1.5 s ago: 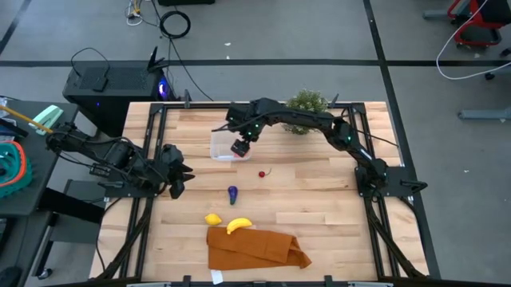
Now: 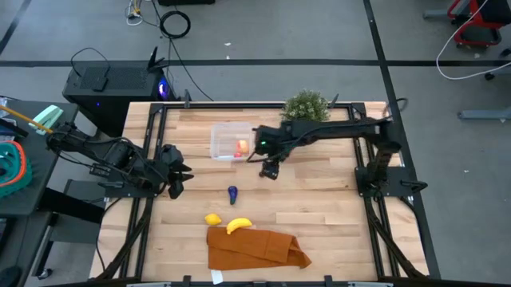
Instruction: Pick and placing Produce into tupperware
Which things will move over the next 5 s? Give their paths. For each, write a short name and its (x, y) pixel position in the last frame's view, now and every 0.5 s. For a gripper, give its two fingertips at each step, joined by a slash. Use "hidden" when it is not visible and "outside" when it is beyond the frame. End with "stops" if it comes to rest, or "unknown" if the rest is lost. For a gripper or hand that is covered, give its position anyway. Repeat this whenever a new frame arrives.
robot's right gripper: (265, 171)/(268, 160) (276, 183)/(277, 171) (271, 183)/(270, 172) (268, 180)/(267, 169) (267, 182)/(267, 172) (264, 177)/(265, 174) (268, 176)/(268, 176) (278, 166)/(278, 166) (266, 165)/(266, 165) (247, 150)/(247, 150) (247, 150)/(247, 150)

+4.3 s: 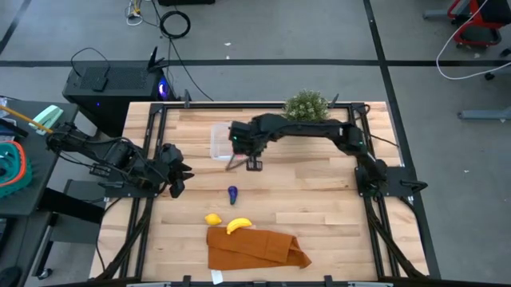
robot's left gripper: (192, 169)/(194, 175) (192, 169)/(194, 175) (192, 169)/(194, 175) (192, 169)/(194, 175) (192, 169)/(194, 175) (192, 175)/(194, 181) (195, 195)/(195, 201) (203, 218)/(202, 223) (208, 208)/(206, 222) (213, 204)/(213, 220) (213, 209)/(213, 225)
robot's right gripper: (249, 153)/(249, 153) (248, 151)/(248, 151) (246, 152)/(247, 148) (246, 155)/(247, 150) (245, 179)/(245, 174) (256, 204)/(256, 199) (270, 226)/(270, 221) (263, 227)/(264, 222) (261, 221)/(263, 216) (261, 218)/(264, 213) (261, 217)/(264, 212)

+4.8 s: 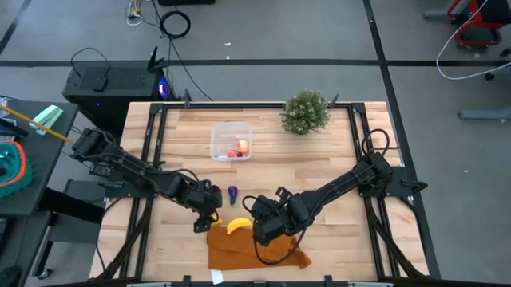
yellow lemon: (213, 219) hidden hidden hidden hidden hidden hidden (219, 204) (223, 179) (227, 159) (226, 150)
robot's left gripper: (215, 205)/(215, 222) (212, 211)/(212, 227) (215, 212)/(215, 228) (214, 212)/(214, 227) (214, 214)/(214, 225) (214, 214)/(214, 225) (216, 213)/(215, 224) (221, 201)/(222, 213) (225, 176)/(227, 187) (225, 141)/(228, 152) (221, 124)/(224, 134)

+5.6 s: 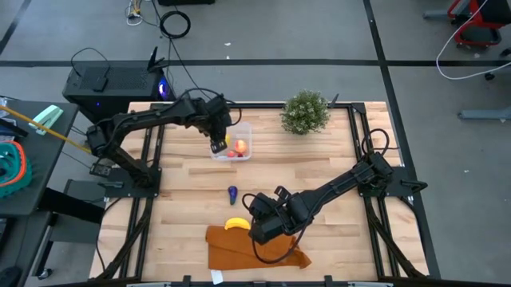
robot's left gripper: (221, 132)/(224, 140) (222, 135)/(224, 139) (222, 135)/(224, 140) (222, 135)/(224, 140) (216, 141)/(217, 146) (224, 153)/(224, 162) (231, 179)/(231, 188) (230, 201)/(230, 211) (231, 212)/(231, 223) (238, 212)/(238, 225) (237, 216)/(237, 229)
robot's right gripper: (257, 215)/(260, 210) (257, 214)/(260, 209) (257, 214)/(260, 209) (257, 214)/(260, 209) (257, 214)/(260, 210) (260, 220)/(263, 215) (270, 228)/(273, 223) (273, 231)/(276, 226) (274, 230)/(277, 225) (276, 232)/(279, 227) (280, 236)/(283, 231)

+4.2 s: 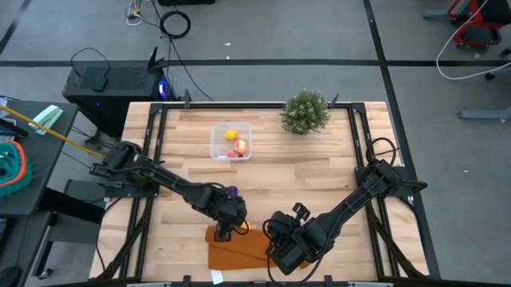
robot's left gripper: (232, 213)/(232, 226) (238, 213)/(238, 226) (238, 216)/(238, 228) (239, 214)/(239, 228) (239, 215)/(238, 230) (240, 216)/(239, 231) (241, 218)/(240, 230) stops
robot's right gripper: (274, 230)/(277, 225) (278, 233)/(281, 228) (283, 239)/(287, 234) (291, 243)/(295, 238) (291, 242)/(294, 237) stops

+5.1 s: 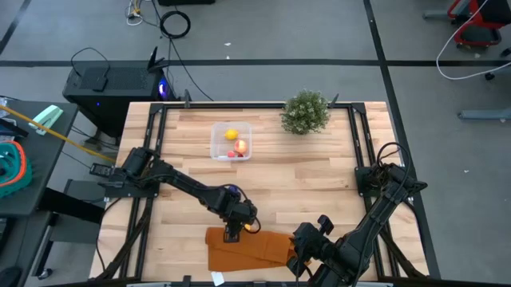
yellow banana: (239, 223) (243, 217) (247, 204) (246, 163) (235, 139) (231, 135) (227, 135) stops
robot's left gripper: (238, 221)/(238, 229) (240, 218)/(239, 227) (244, 205)/(244, 214) (242, 167)/(243, 176) (232, 135)/(236, 141) (226, 132)/(233, 136) (220, 134)/(228, 137) (217, 134)/(225, 134) (218, 140)/(226, 140) stops

